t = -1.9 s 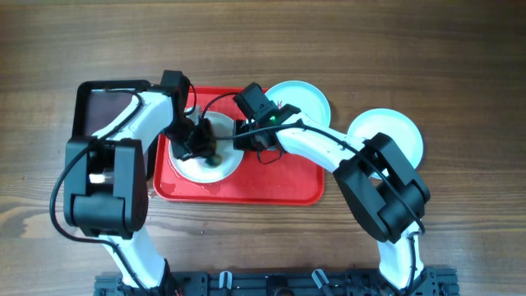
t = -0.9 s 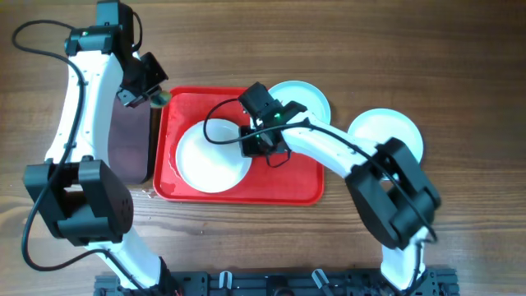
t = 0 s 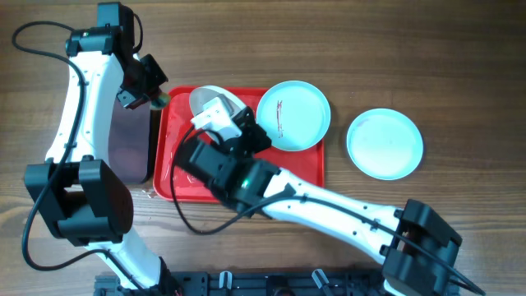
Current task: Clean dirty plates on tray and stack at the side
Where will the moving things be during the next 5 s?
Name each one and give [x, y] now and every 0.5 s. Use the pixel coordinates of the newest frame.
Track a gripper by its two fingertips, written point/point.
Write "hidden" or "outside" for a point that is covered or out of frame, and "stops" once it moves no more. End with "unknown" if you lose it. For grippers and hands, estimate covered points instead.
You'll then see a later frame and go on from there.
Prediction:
white plate: [224, 118] [230, 116] [226, 134] [256, 125] [352, 113] [382, 127] [366, 127] stops
robot's right gripper: [247, 108]/[247, 108] [248, 110]/[248, 109] [236, 124]/[236, 124] [285, 106]/[285, 106] [410, 114]/[411, 114] [416, 161]/[418, 163] [376, 118]/[392, 125] [345, 108]/[361, 114] [326, 124]/[335, 127] [319, 122]/[325, 124] [318, 124]/[324, 126]

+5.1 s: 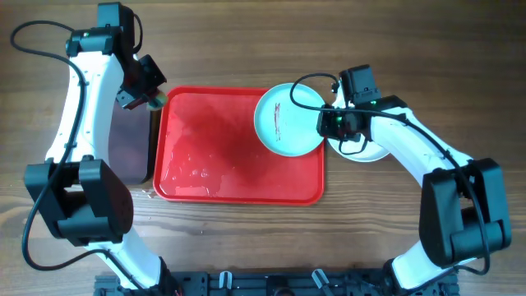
light blue plate: [290, 120] [291, 131] [292, 143] [292, 157] [292, 156] [288, 155] [283, 155] [281, 155] [279, 155] [254, 155] [227, 145]
robot's right gripper: [319, 129]/[325, 130] [310, 146]/[318, 147] [290, 177]/[298, 175] [258, 175]/[270, 169] [318, 150]/[334, 151] [323, 154]/[333, 155] [304, 157]/[304, 157] [308, 162]/[319, 161] [308, 167]/[318, 166] [288, 146]/[289, 146] [261, 143]/[262, 143]

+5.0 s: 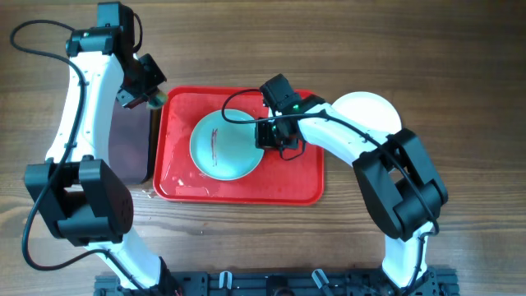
light blue plate: [227, 145] [224, 141] [222, 137] [220, 138] [219, 137] [220, 138] [221, 138] [219, 140] stops
green and yellow sponge: [156, 99] [173, 109] [211, 136] [217, 151] [204, 145] [212, 149] [236, 141] [225, 136] [214, 145] [226, 147] [242, 141]
robot's left gripper: [153, 94]/[153, 94] [180, 106]/[180, 106] [208, 136]/[208, 136] [228, 150]/[228, 150] [196, 139]/[196, 139] [211, 141]/[211, 141] [243, 143]/[243, 143] [223, 127]/[223, 127] [201, 143]/[201, 143] [237, 149]/[237, 149] [242, 138]/[242, 138]
robot's right gripper: [261, 143]/[262, 143] [258, 138]/[258, 138] [255, 137]/[256, 137] [255, 137]/[255, 137] [254, 137]/[255, 137] [254, 137]/[254, 137] [255, 136]/[255, 136] [254, 137]/[254, 137] stops

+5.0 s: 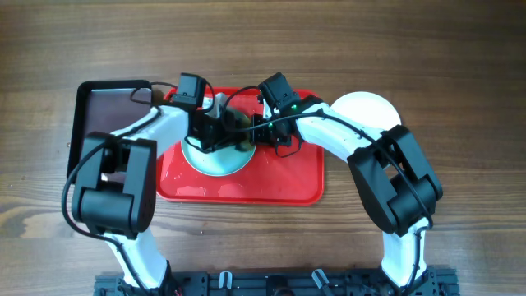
light blue plate: [219, 141] [219, 142] [219, 142] [218, 143] [216, 147] [215, 147] [215, 145] [226, 138] [245, 128] [264, 117] [273, 111]
green and yellow sponge: [242, 141] [219, 153] [212, 162] [217, 145] [207, 141] [224, 141] [218, 132] [189, 121] [169, 112] stops
robot's left gripper: [242, 138]/[242, 138] [208, 136]/[209, 136] [213, 165]/[213, 165] [229, 138]/[229, 138] [194, 141]/[195, 141] [234, 145]/[234, 145] [220, 128]/[220, 128] [168, 104]/[168, 104] stops
robot's right gripper: [253, 141]/[253, 141] [252, 141]/[253, 141] [252, 141]/[252, 141] [252, 141]/[252, 141] [249, 143]/[249, 143] [249, 144]/[249, 144] [249, 143]/[249, 143] [250, 147]/[250, 147] [288, 116]/[289, 116] [296, 113]/[297, 113] [295, 105]/[295, 105]

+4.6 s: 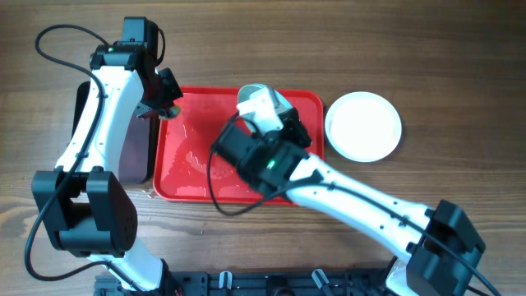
light blue plate: [270, 113] [275, 110] [267, 117] [285, 115] [345, 116] [365, 124] stops
green and yellow sponge: [169, 111] [169, 111] [169, 111] [169, 111] [169, 111] [155, 116] [139, 133] [127, 148] [124, 143] stops
robot's left gripper: [166, 104]/[166, 104] [166, 104]/[166, 104] [166, 104]/[166, 104] [166, 104]/[166, 104] [166, 105]/[166, 105] [162, 107]/[162, 107] [119, 125]/[119, 125] [108, 153]/[138, 127] [75, 108]/[110, 75] [69, 98]/[104, 62] [69, 98]/[105, 62]
robot's right gripper: [295, 110]/[295, 110] [296, 104]/[296, 104] [288, 109]/[288, 109] [301, 113]/[302, 113] [398, 118]/[398, 118] [388, 127]/[415, 139] [351, 106]/[380, 113] [336, 109]/[366, 113] [339, 86]/[373, 89] [380, 52]/[433, 50] [385, 56]/[439, 54]

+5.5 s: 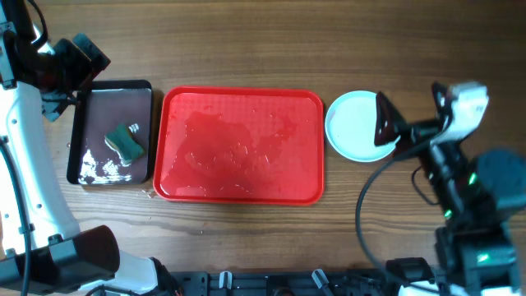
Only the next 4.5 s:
robot's left gripper: [70, 98]/[105, 62] [71, 97]/[106, 62] [71, 97]/[106, 62] [71, 97]/[106, 62] [71, 98]/[106, 63] [45, 86]/[89, 53] [89, 139]/[132, 123] [115, 155]/[155, 146] [122, 162]/[160, 151] [122, 162]/[160, 151]
robot's right gripper: [379, 94]/[431, 85] [368, 145]/[409, 141] [364, 153]/[404, 149] stops

